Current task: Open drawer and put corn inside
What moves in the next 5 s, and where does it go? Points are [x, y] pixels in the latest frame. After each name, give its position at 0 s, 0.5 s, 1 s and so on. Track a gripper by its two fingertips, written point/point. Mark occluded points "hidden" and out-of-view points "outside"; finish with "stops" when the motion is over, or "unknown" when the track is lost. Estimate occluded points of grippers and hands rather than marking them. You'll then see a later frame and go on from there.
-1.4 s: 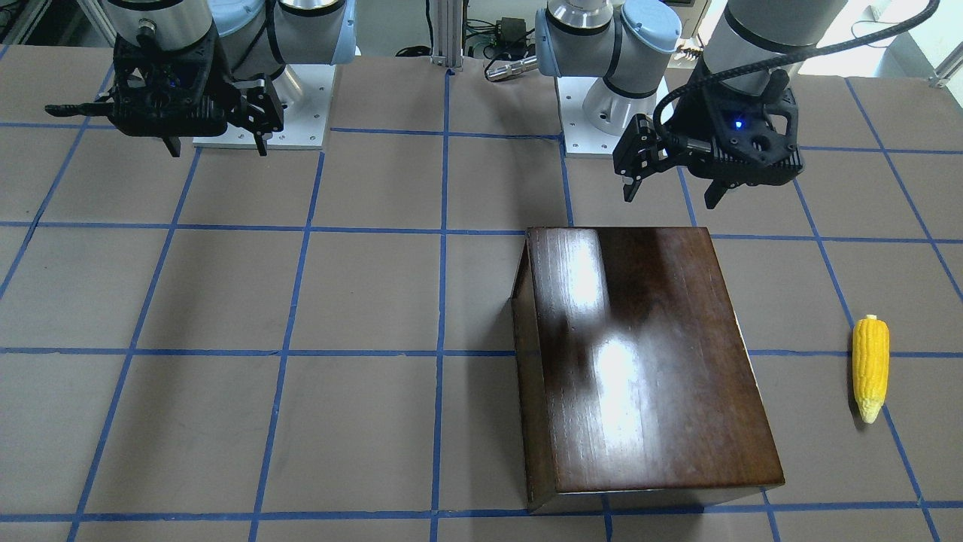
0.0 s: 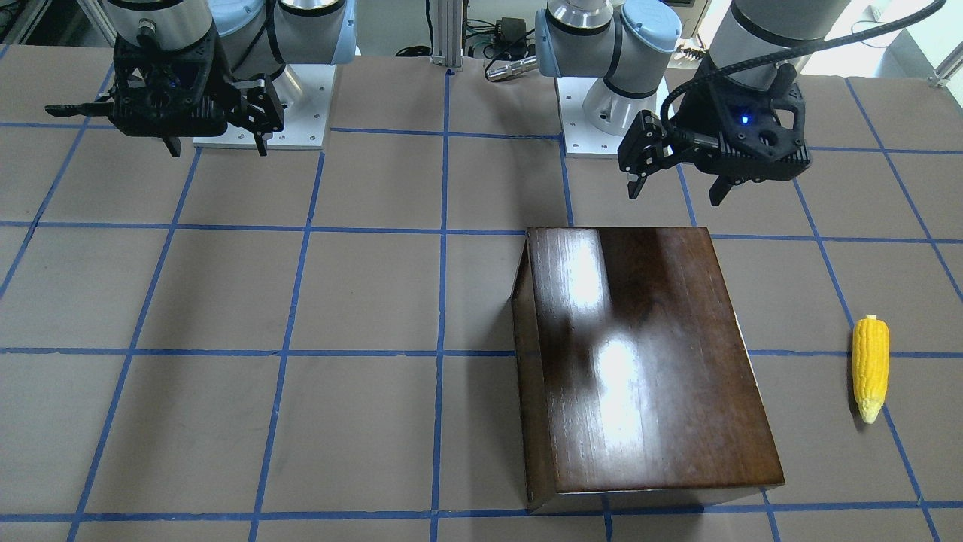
robot's left gripper: [707, 202]/[633, 195] [713, 202]/[639, 197] [787, 211]/[717, 212] [867, 233]/[803, 233] [886, 279]/[824, 275] [858, 317]/[803, 313] [811, 343]/[766, 335] [785, 352]/[745, 343] [775, 357]/[736, 349] stops

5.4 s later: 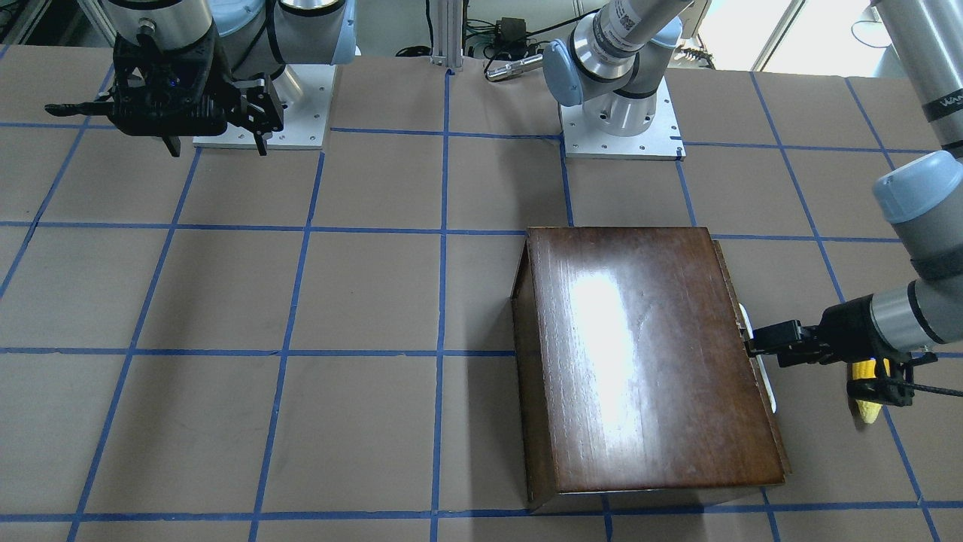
wooden drawer with pale interior: [665, 360] [681, 360] [697, 360] [711, 360] [726, 360] [736, 360] stops
robot's left gripper: [775, 360]/[737, 352] [787, 358]/[748, 351] [807, 355]/[769, 350] [827, 352]/[790, 348] [839, 349]/[802, 345] [847, 349]/[810, 344] [858, 346]/[819, 342] [889, 343]/[846, 338] [937, 341]/[883, 334] [936, 352]/[882, 346] [910, 353]/[859, 349]

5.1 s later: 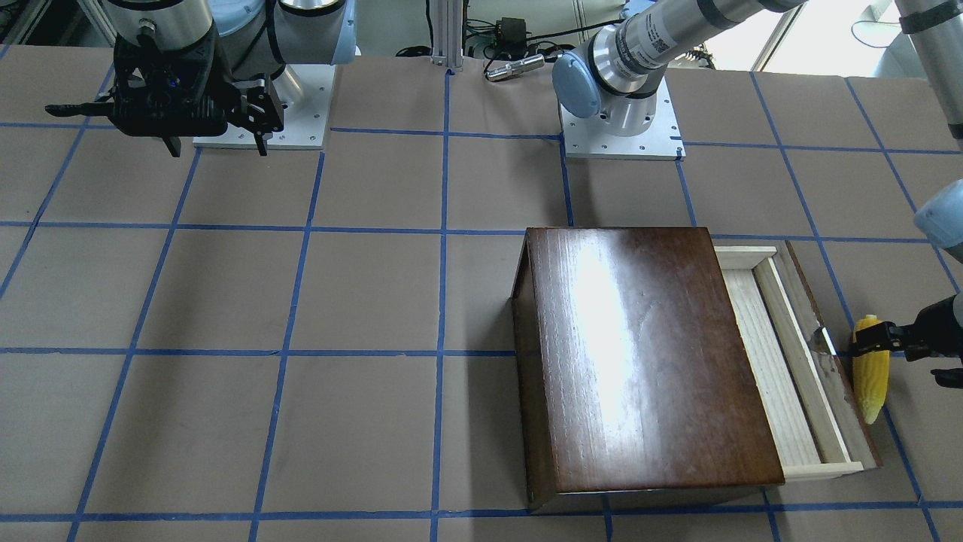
yellow corn cob: [870, 367] [870, 367] [873, 369] [878, 372] [884, 372] [892, 369] [907, 365] [887, 355] [863, 344] [839, 341] [813, 349]
robot's left gripper: [905, 356]/[855, 351] [894, 364]/[845, 358] [886, 365]/[839, 359] [883, 366]/[841, 361] [862, 365]/[857, 364] [861, 364]/[858, 364] [876, 362]/[874, 362] [894, 338]/[892, 337] [857, 331]/[854, 330] [790, 333]/[787, 333] [783, 334]/[767, 334]

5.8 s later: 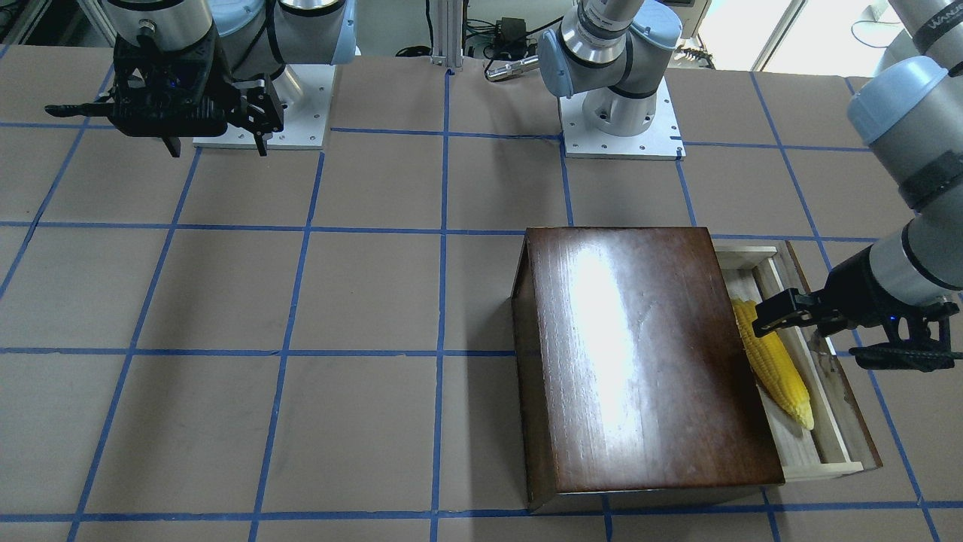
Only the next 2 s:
robot's left gripper: [816, 330]/[756, 330] [795, 288]/[729, 289] [709, 238]/[637, 233] [682, 205]/[610, 199] [677, 189]/[606, 183]

